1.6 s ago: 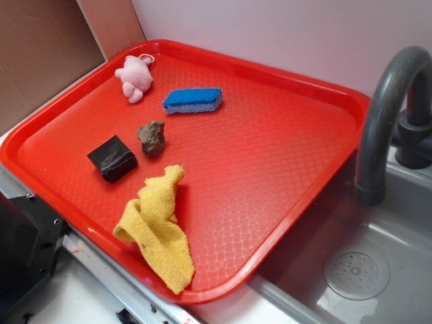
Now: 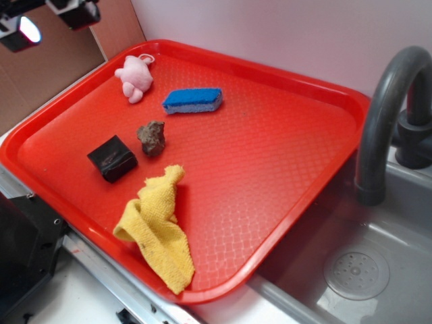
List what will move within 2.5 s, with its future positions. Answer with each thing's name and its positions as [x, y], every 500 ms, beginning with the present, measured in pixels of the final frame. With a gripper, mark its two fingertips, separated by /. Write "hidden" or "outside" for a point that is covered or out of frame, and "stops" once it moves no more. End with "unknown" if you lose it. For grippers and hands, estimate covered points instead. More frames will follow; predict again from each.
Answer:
pink plush toy: [135, 78] [135, 78] [135, 78] [128, 67] [116, 49] [107, 34]
robot's right gripper: [32, 37]/[81, 17] [84, 57]/[128, 39] [110, 71]/[151, 56] [124, 85]/[159, 73] [123, 87]/[150, 79] [112, 41]/[140, 35]

